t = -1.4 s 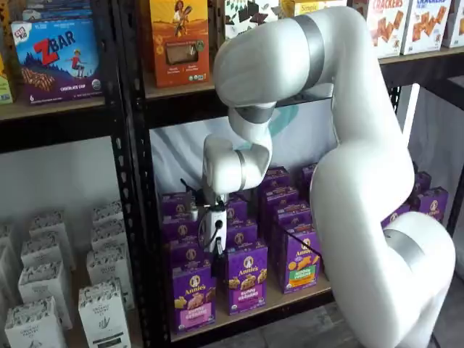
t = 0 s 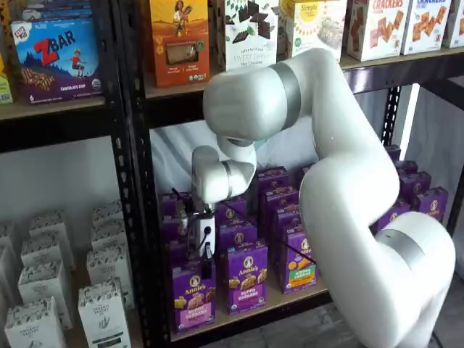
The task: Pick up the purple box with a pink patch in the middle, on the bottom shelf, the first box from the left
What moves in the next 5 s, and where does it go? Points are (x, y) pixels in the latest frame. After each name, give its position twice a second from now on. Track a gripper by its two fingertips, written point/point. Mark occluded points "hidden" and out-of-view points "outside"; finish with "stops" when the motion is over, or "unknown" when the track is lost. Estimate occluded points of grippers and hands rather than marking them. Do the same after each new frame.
white robot gripper with black fingers: (207, 278)/(203, 263) (206, 285)/(202, 269) (204, 291)/(200, 275) (204, 293)/(200, 277) (204, 293)/(200, 278) (202, 294)/(199, 280) (200, 294)/(197, 283) (199, 294)/(196, 286) (198, 294)/(196, 286) (199, 294)/(196, 286) (202, 292)/(199, 285)

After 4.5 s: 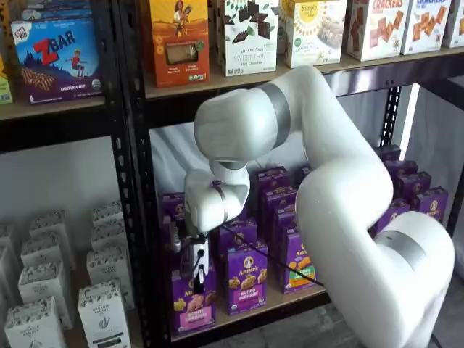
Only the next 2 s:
purple box with pink patch: (194, 301) (197, 299) (204, 297) (209, 296) (213, 295)
white robot gripper with black fingers: (199, 294)/(196, 286) (202, 292)/(199, 285) (210, 289)/(207, 281) (215, 287)/(212, 279) (219, 285)/(216, 278)

